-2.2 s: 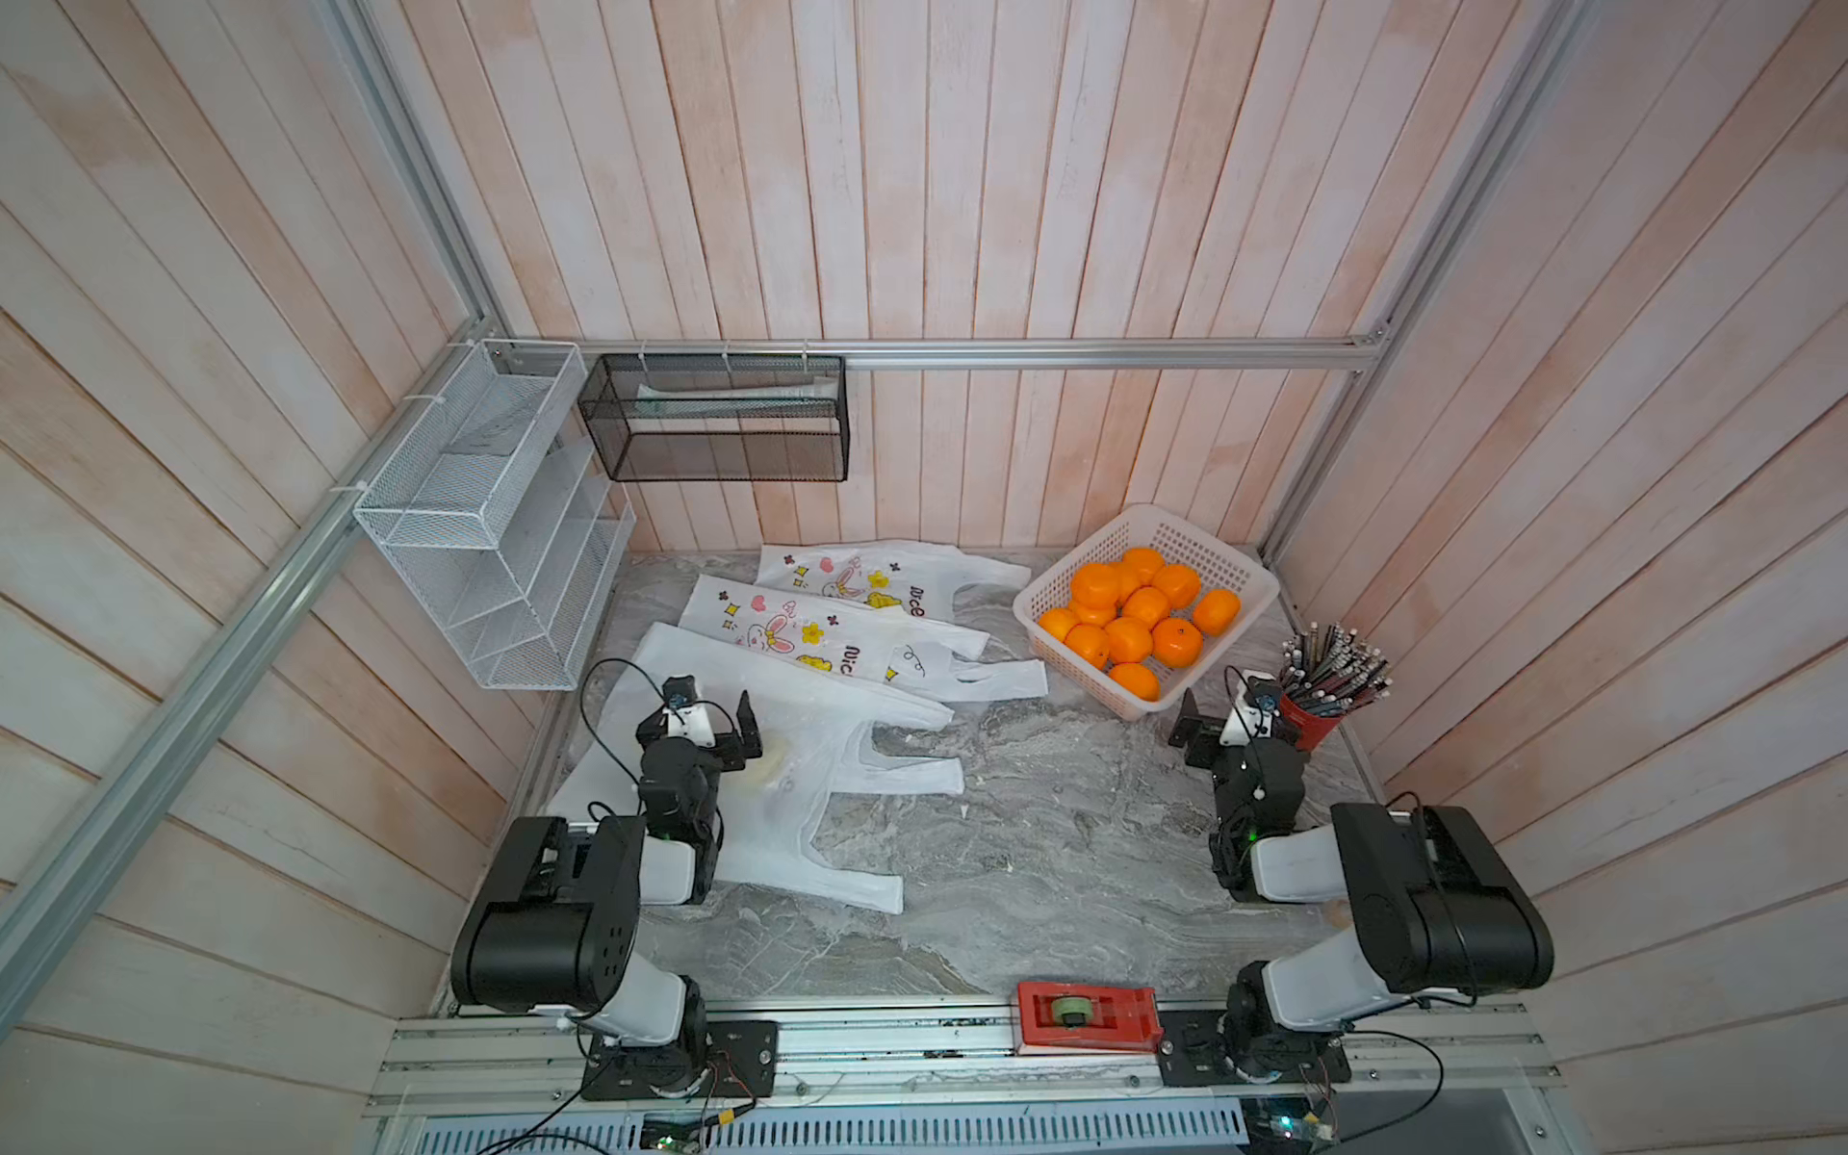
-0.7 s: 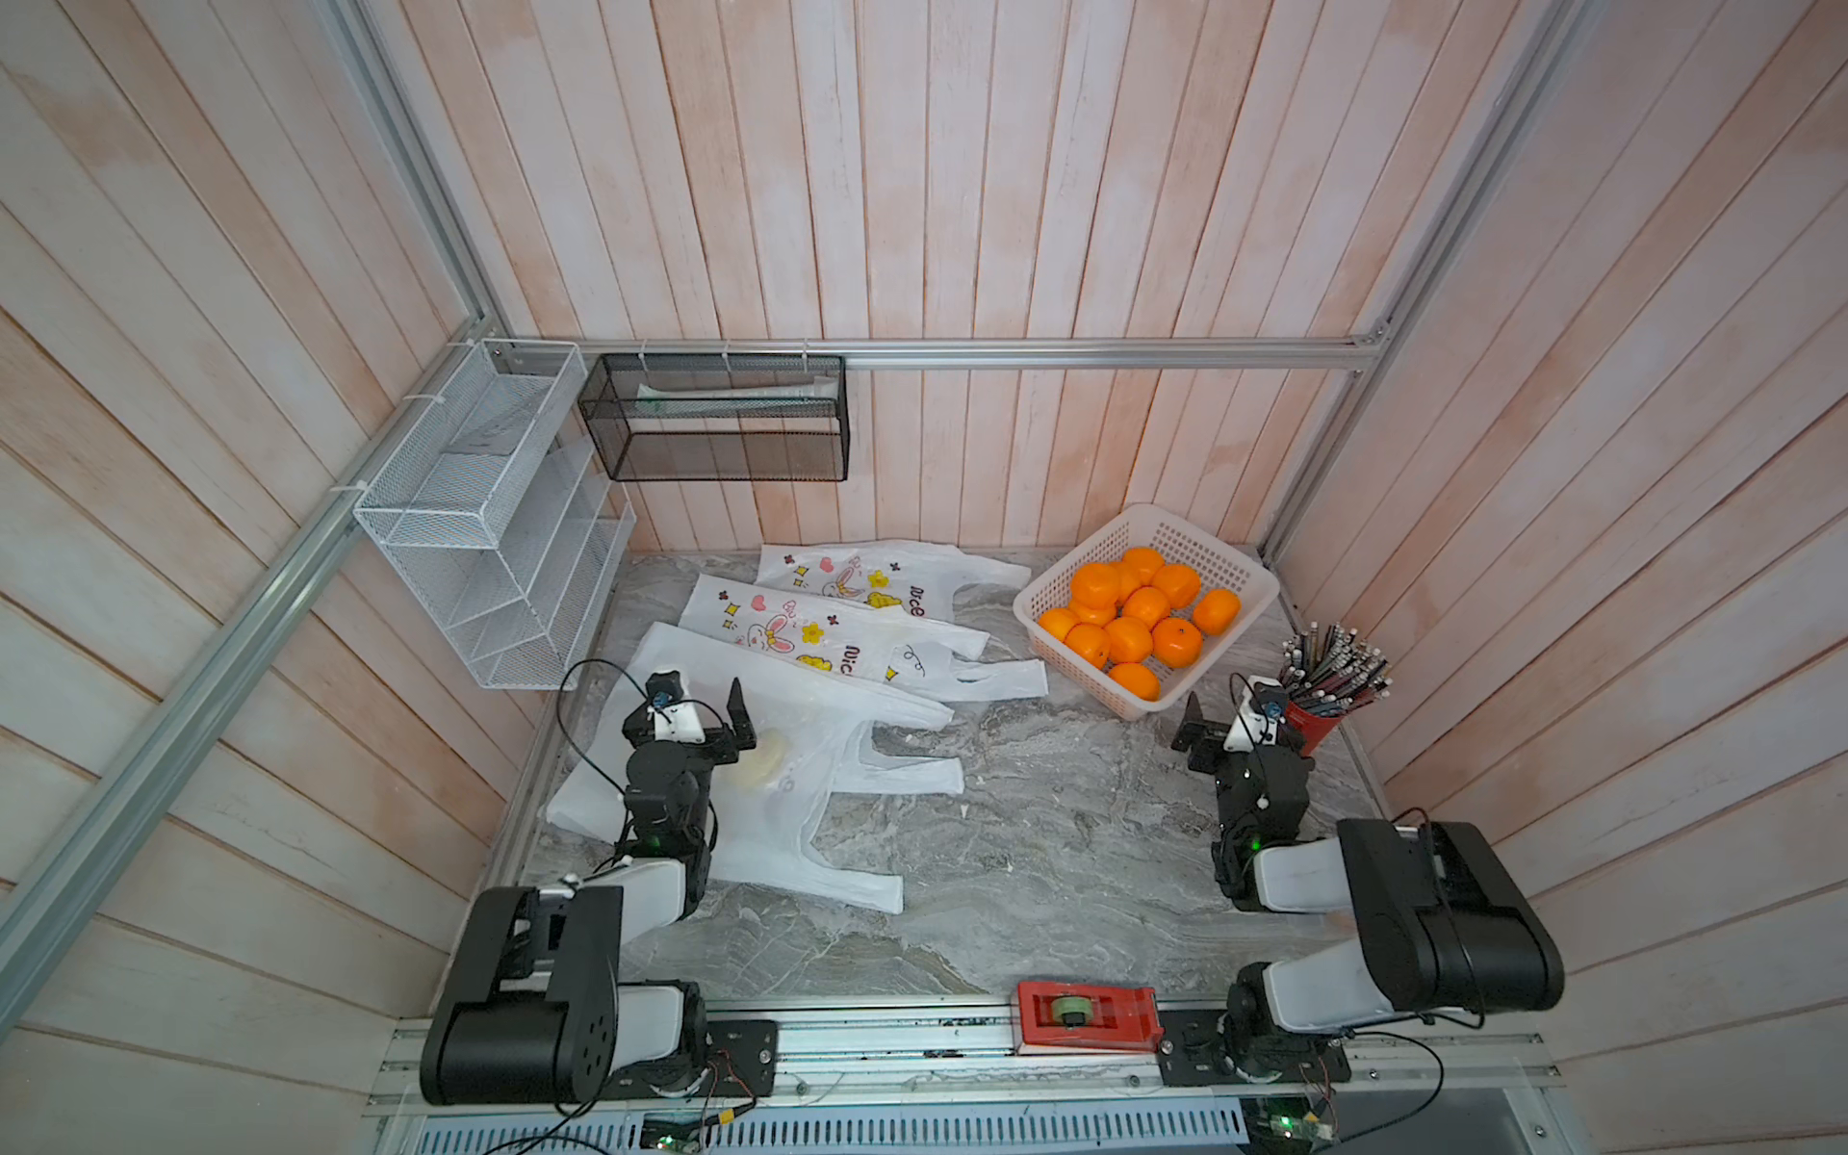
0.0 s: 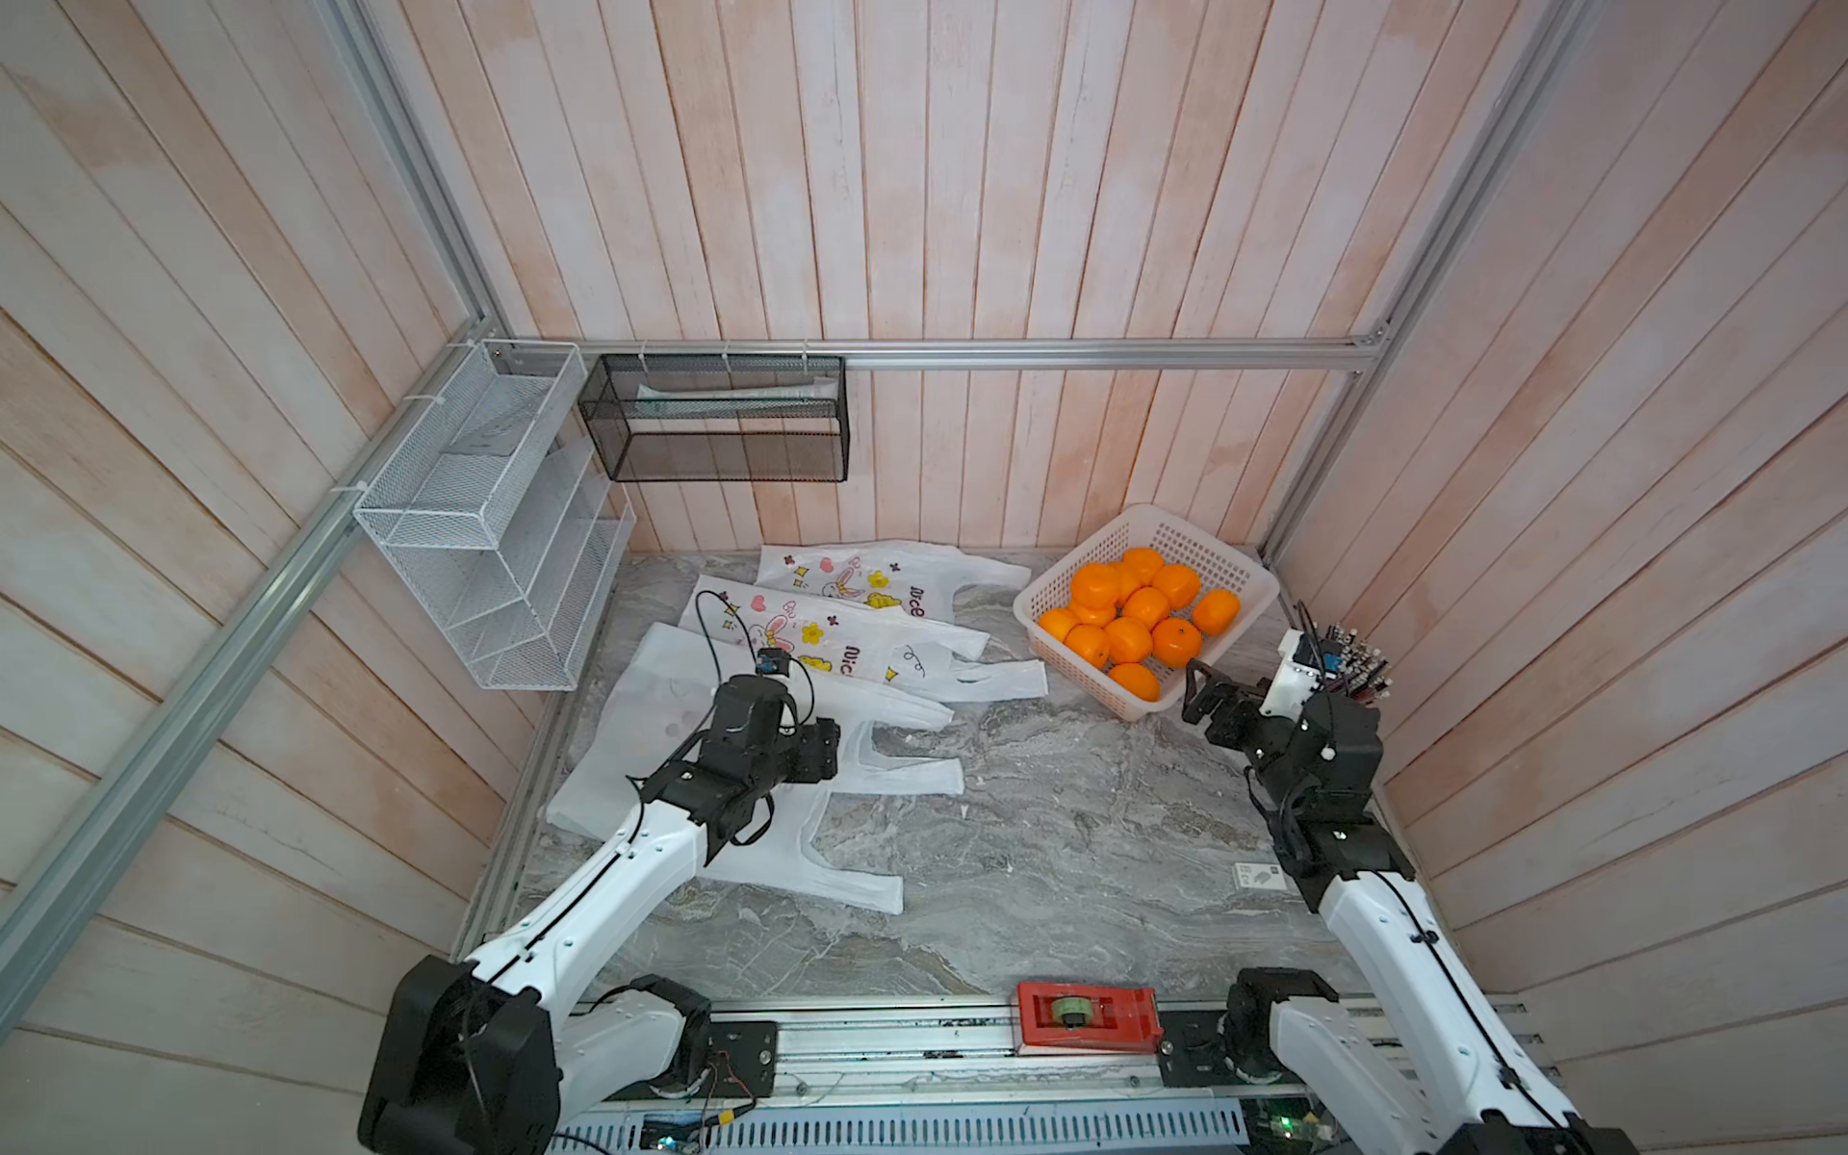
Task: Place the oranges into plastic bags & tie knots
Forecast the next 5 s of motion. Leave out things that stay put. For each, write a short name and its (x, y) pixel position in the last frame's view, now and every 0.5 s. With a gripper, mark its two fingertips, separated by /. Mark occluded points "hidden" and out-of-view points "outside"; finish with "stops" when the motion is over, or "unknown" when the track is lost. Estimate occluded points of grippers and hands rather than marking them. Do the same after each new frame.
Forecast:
white plastic bag: (751, 771) (751, 771) (751, 771) (759, 760) (774, 741) (802, 730) (825, 721) (835, 716) (841, 716) stops
white plastic basket: (1146, 609) (1146, 609) (1146, 609) (1146, 609) (1146, 609) (1146, 609) (1146, 611) (1147, 623) (1149, 642) (1151, 662) (1152, 670)
orange: (1094, 586) (1094, 586) (1094, 586) (1094, 586) (1094, 586) (1094, 586) (1094, 588) (1095, 601) (1097, 624) (1099, 646) (1093, 652)
orange: (1126, 641) (1126, 641) (1126, 641) (1126, 641) (1126, 641) (1126, 641) (1126, 643) (1129, 655) (1134, 676) (1139, 696) (1141, 705)
orange: (1091, 609) (1091, 609) (1091, 609) (1091, 609) (1091, 609) (1091, 609) (1091, 611) (1093, 623) (1095, 644) (1097, 665) (1098, 673)
orange: (1086, 644) (1086, 644) (1086, 644) (1086, 644) (1086, 644) (1086, 644) (1086, 646) (1088, 659) (1093, 683) (1098, 707) (1100, 716)
robot's left gripper: (783, 730)/(835, 731) (788, 808)/(837, 808) (779, 818)/(818, 817) (782, 811)/(797, 811) (771, 754)/(771, 754) (819, 672)/(819, 672) (834, 640)/(834, 640) (837, 632)/(837, 632) (844, 623)/(844, 623) stops
robot's right gripper: (1194, 662)/(1262, 682) (1189, 675)/(1255, 697) (1189, 679)/(1255, 701) (1190, 680)/(1255, 702) (1185, 681)/(1250, 703) (1119, 648)/(1178, 661) (1065, 660)/(1119, 665) (1074, 725)/(1114, 729) (1096, 711)/(1151, 715) (1091, 640)/(1152, 645) (1085, 642)/(1124, 644)

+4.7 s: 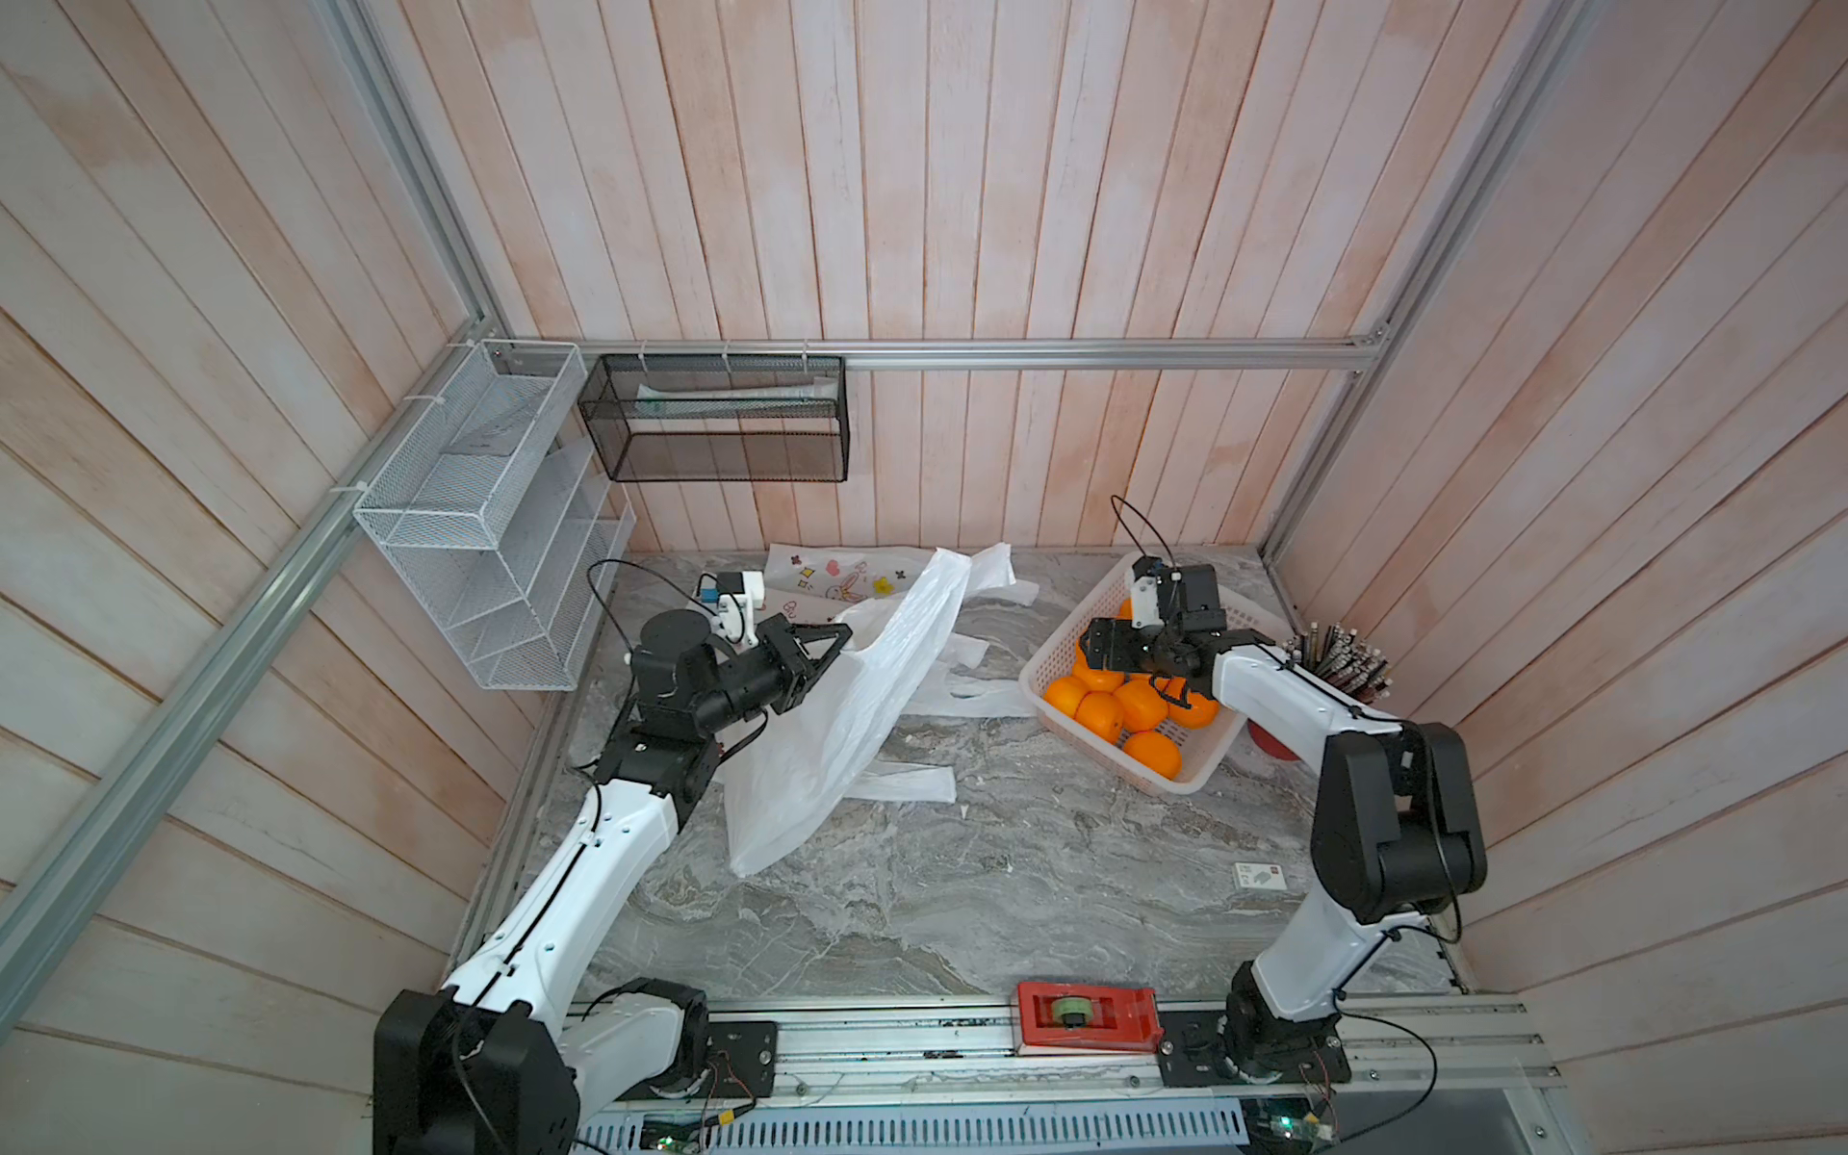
orange: (1100, 655) (1089, 650) (1077, 644) (967, 634) (905, 690) hidden hidden hidden hidden hidden hidden
robot's left gripper: (849, 630)/(849, 630) (855, 630)/(855, 630) (869, 633)/(869, 633) (878, 644)/(878, 644) (880, 648)/(880, 648) (880, 650)/(880, 650) (875, 664)/(875, 664) (866, 659)/(866, 659) stops
robot's right gripper: (1083, 641)/(1136, 645) (1087, 642)/(1123, 644) (1065, 639)/(1098, 641) (947, 622)/(975, 617) (903, 650)/(934, 643) (910, 647)/(945, 640) (951, 661)/(977, 658) (1061, 635)/(1101, 638) (1133, 668)/(1188, 676) (1121, 695)/(1173, 702) (1125, 698)/(1162, 703)

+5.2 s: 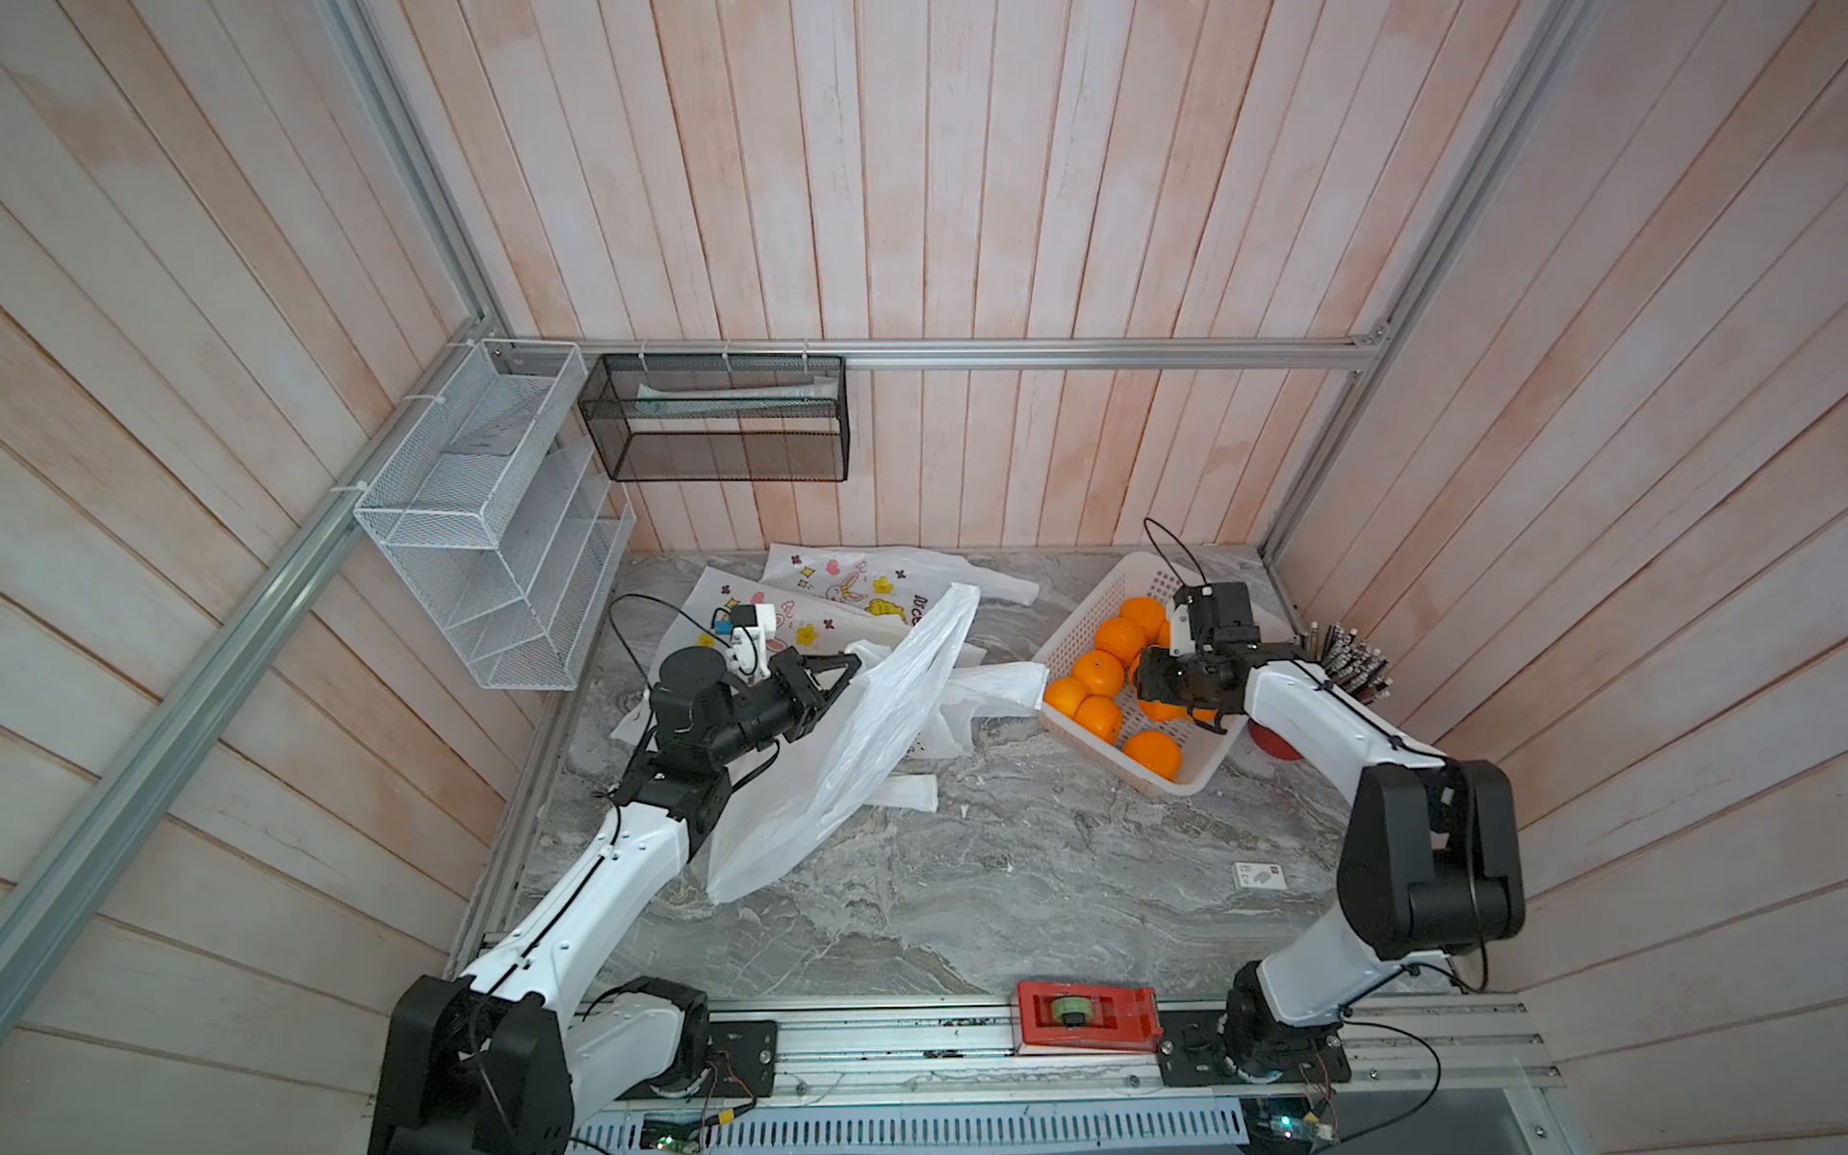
orange: (1161, 690) (1099, 671) (967, 699) hidden hidden hidden hidden hidden hidden hidden hidden
robot's right gripper: (1136, 679)/(1173, 684) (1060, 659)/(1091, 660) (944, 685)/(971, 681) (885, 687)/(913, 680) (875, 691)/(911, 683) (910, 693)/(938, 688) (938, 706)/(968, 700) (985, 697)/(1021, 684) (1116, 654)/(1170, 666) (1092, 672)/(1145, 692) (1074, 662)/(1124, 683)

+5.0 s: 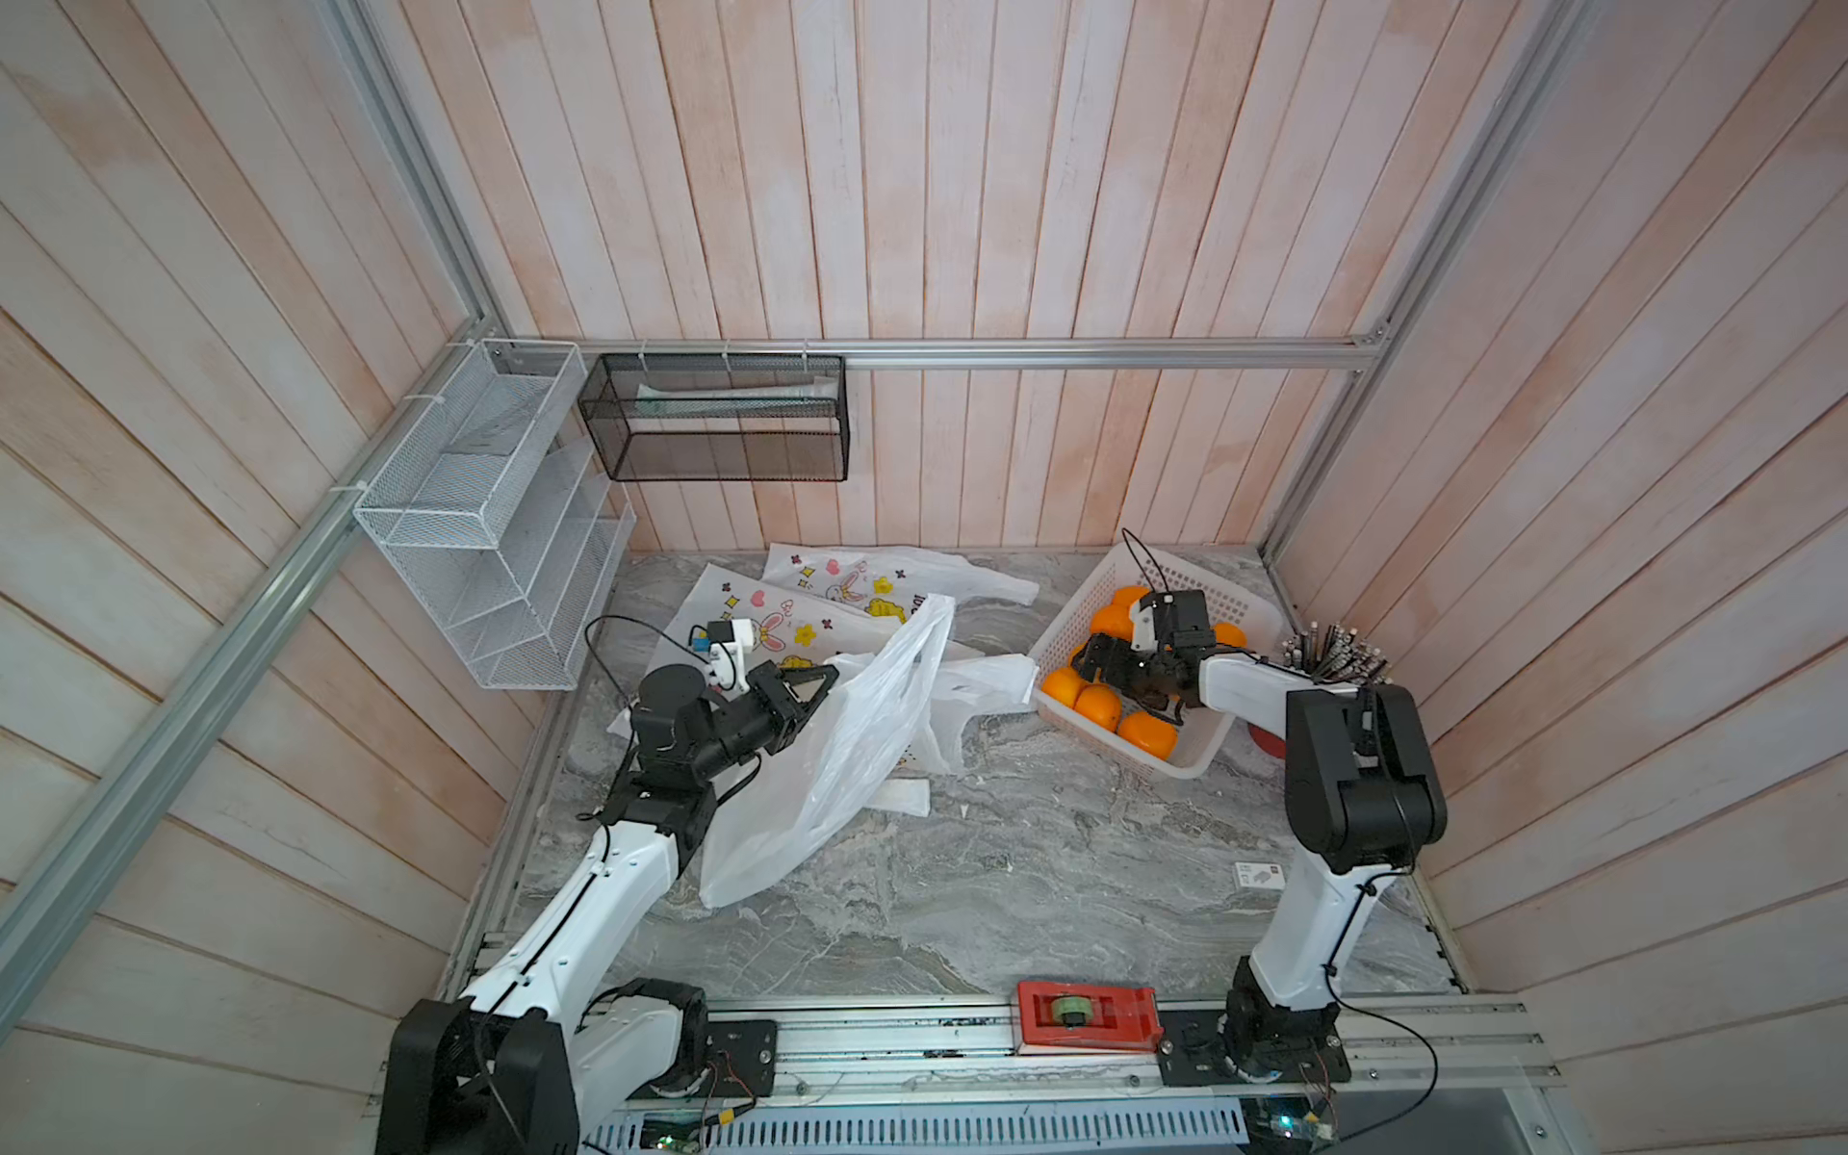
orange: (1100, 661) (1100, 651) (1100, 645) (1105, 649) (1116, 659) (1099, 683) (1000, 716) (936, 719) (902, 754) stops
robot's right gripper: (1074, 662)/(1124, 683) (1069, 643)/(1115, 665) (1071, 642)/(1103, 657) (1082, 635)/(1115, 648) (1101, 657)/(1136, 666) (1087, 679)/(1122, 677) (977, 726)/(1007, 712) (884, 712)/(911, 694) (854, 721)/(894, 693) (899, 727)/(923, 711) (919, 753)/(933, 742)

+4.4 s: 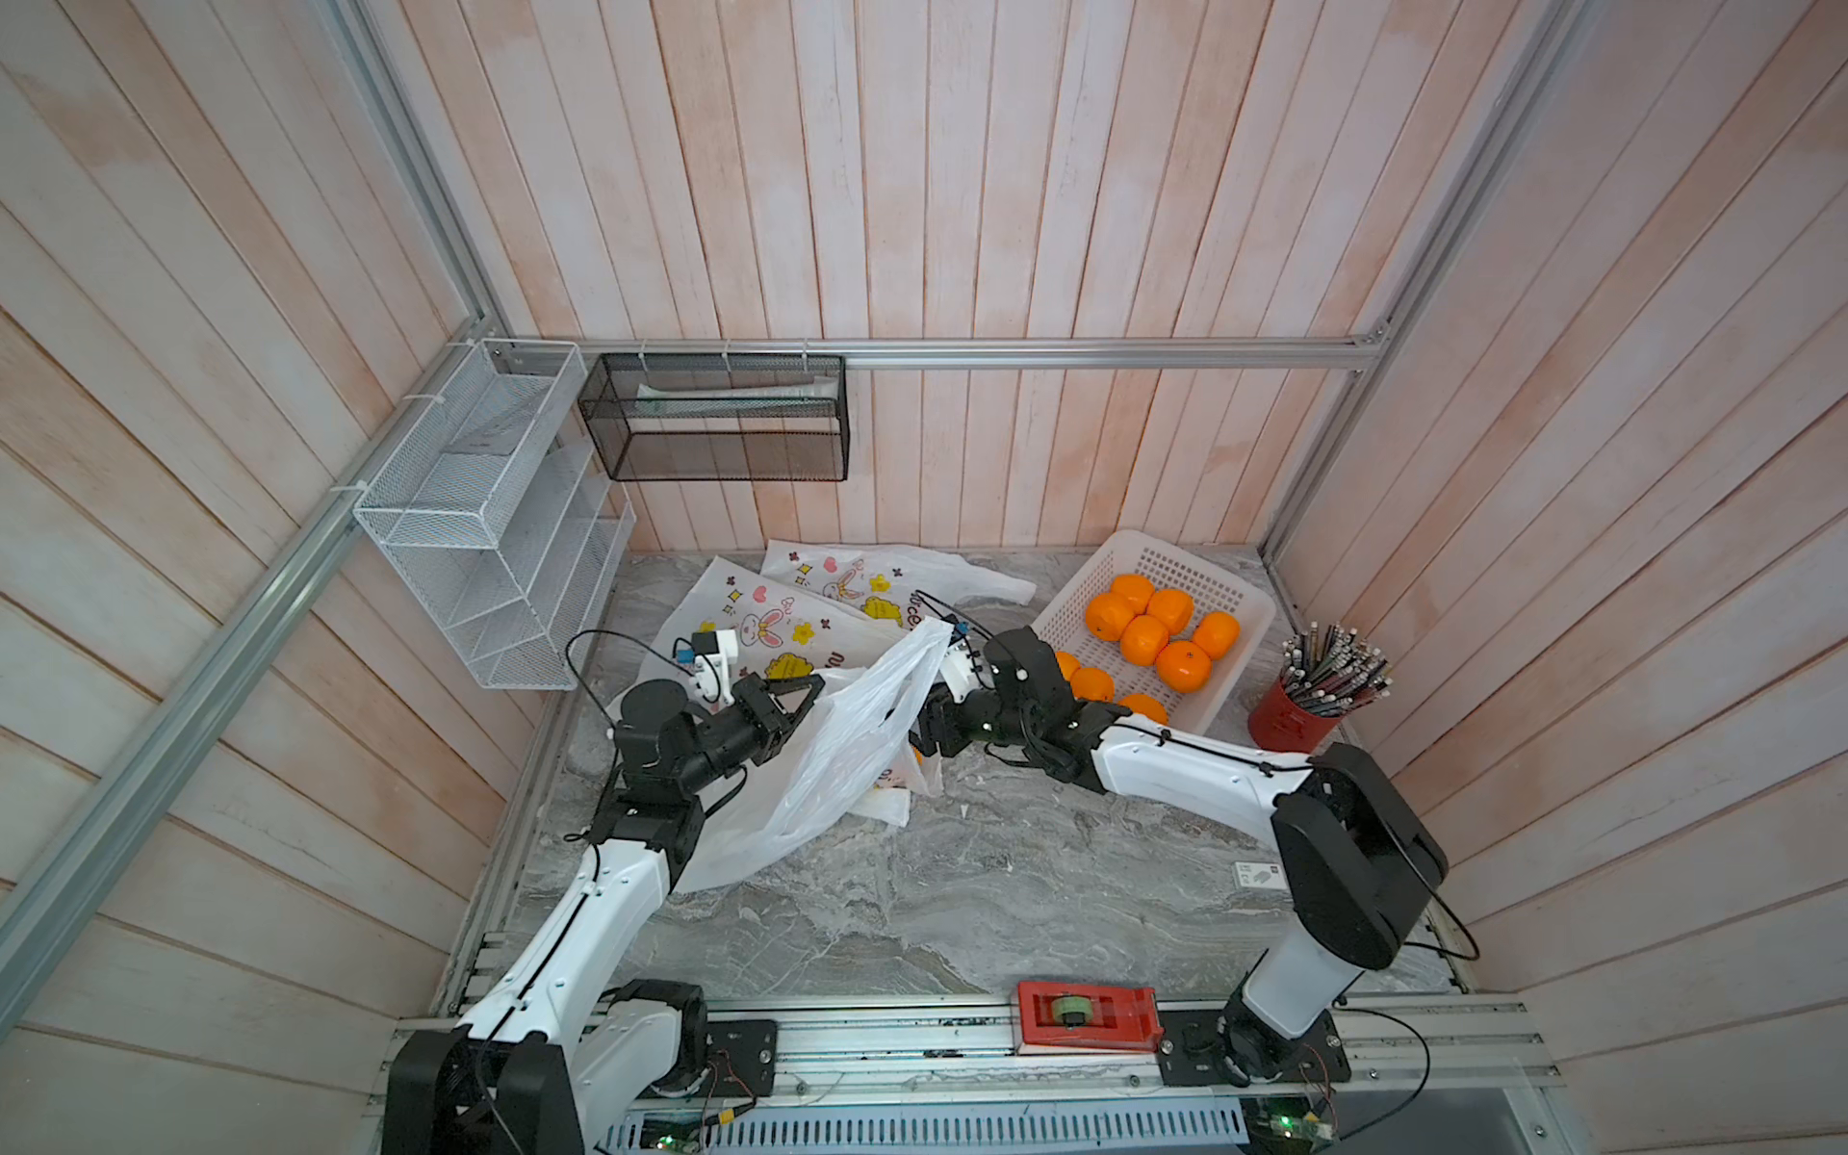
orange: (1094, 690) (1094, 690) (1094, 690) (1094, 690) (1094, 690) (1094, 690) (1094, 687) (1089, 676) (1088, 669) (1041, 687) (953, 726)
robot's right gripper: (885, 718)/(915, 698) (921, 747)/(935, 738) (922, 774)/(940, 758) (923, 800)/(946, 772) (1019, 705)/(1048, 683) (1097, 657)/(1148, 666) (1072, 680)/(1123, 678) (1062, 680)/(1098, 676) (1083, 647)/(1115, 644) (1020, 671)/(1048, 663) (938, 723)/(967, 713)

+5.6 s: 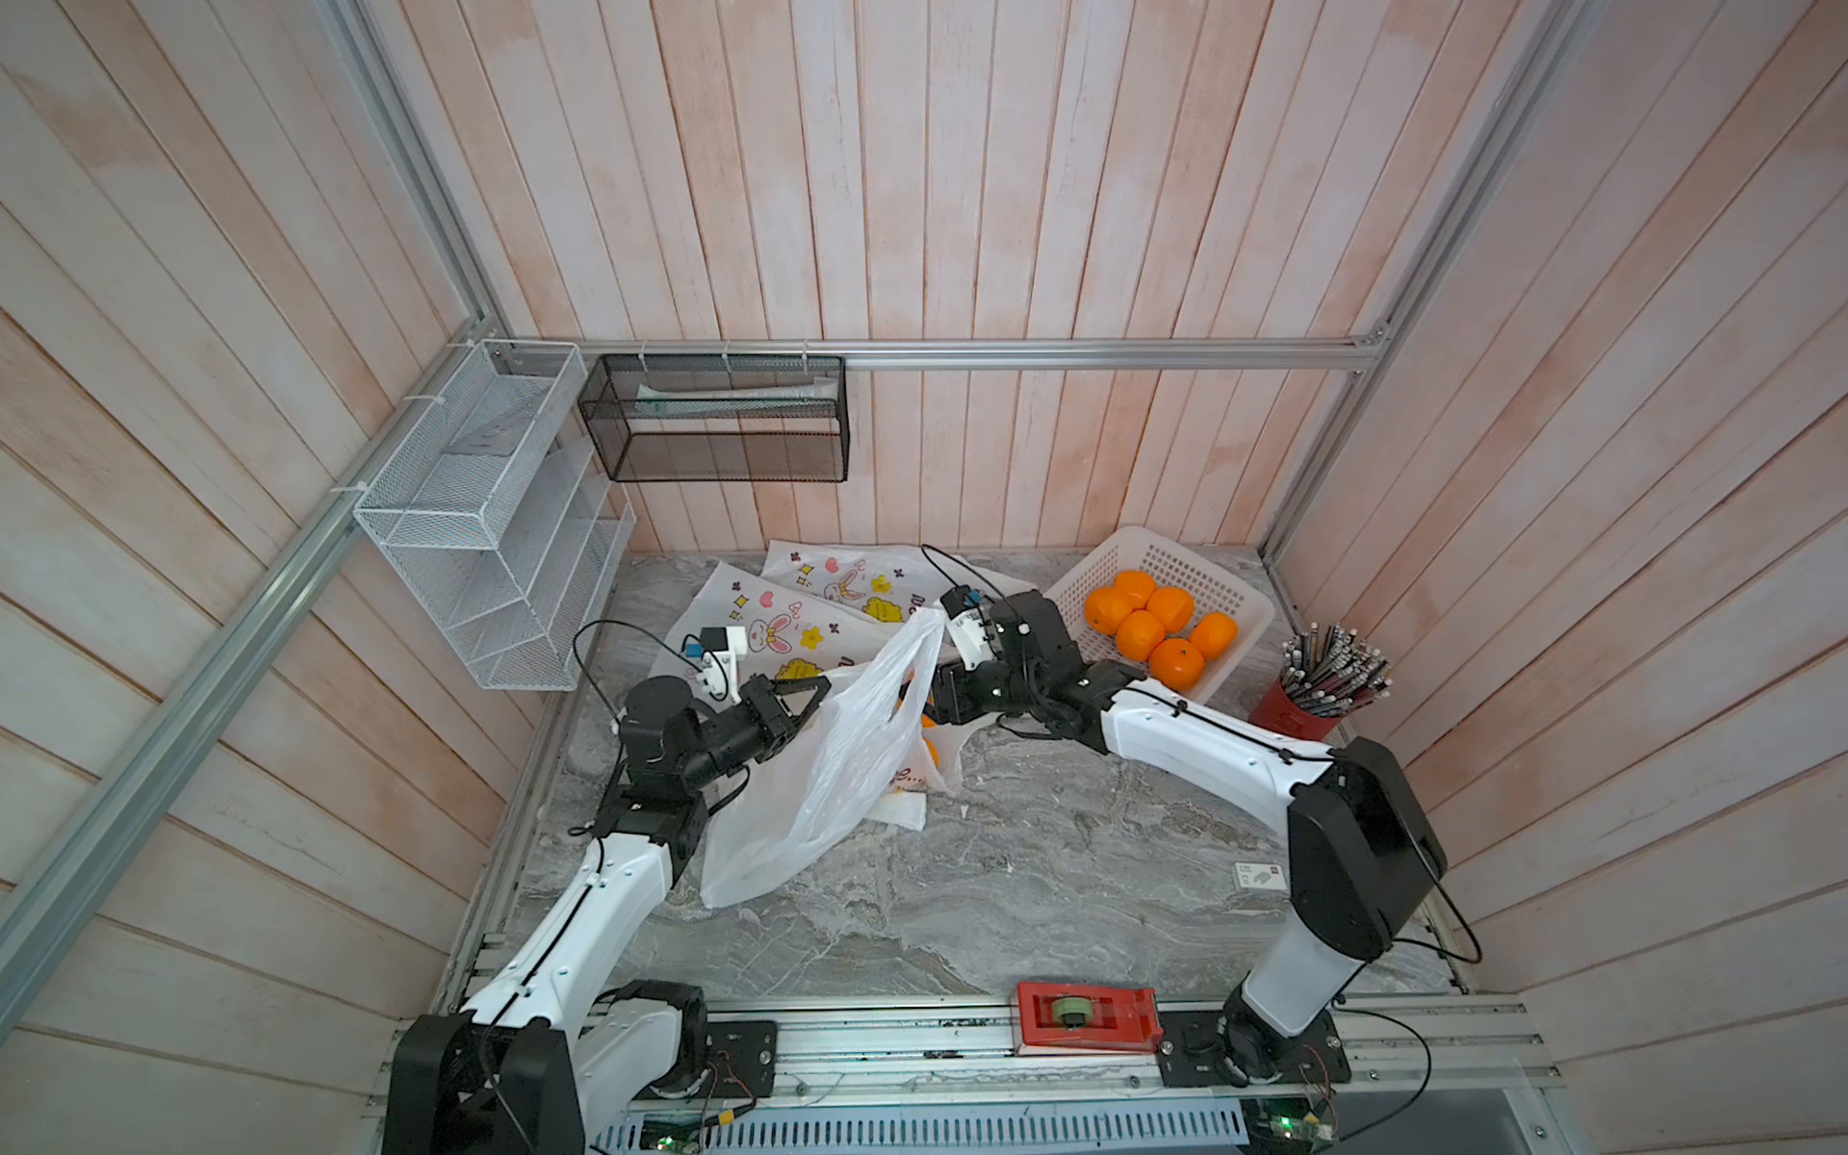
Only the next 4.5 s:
white plastic bag: (837, 762) (821, 770) (818, 771) (824, 770) (829, 768) (829, 768) (835, 773) (854, 795) stops
orange: (935, 702) (907, 750) (904, 761) (905, 762) (907, 762) (907, 762) (907, 762) hidden (858, 748) (855, 746)
robot's left gripper: (828, 682)/(828, 682) (820, 685)/(820, 685) (820, 687)/(820, 687) (821, 688)/(821, 688) (821, 688)/(821, 688) (824, 691)/(824, 691) (827, 685)/(828, 684) (872, 636)/(899, 646) (985, 736)/(1017, 772) (1032, 849)/(1062, 908)
robot's right gripper: (902, 692)/(930, 681) (845, 711)/(885, 694) (874, 711)/(906, 698) (905, 747)/(927, 737) (972, 707)/(1000, 690) (1016, 711)/(1048, 718) (1016, 708)/(1017, 708) (1037, 697)/(1038, 697) stops

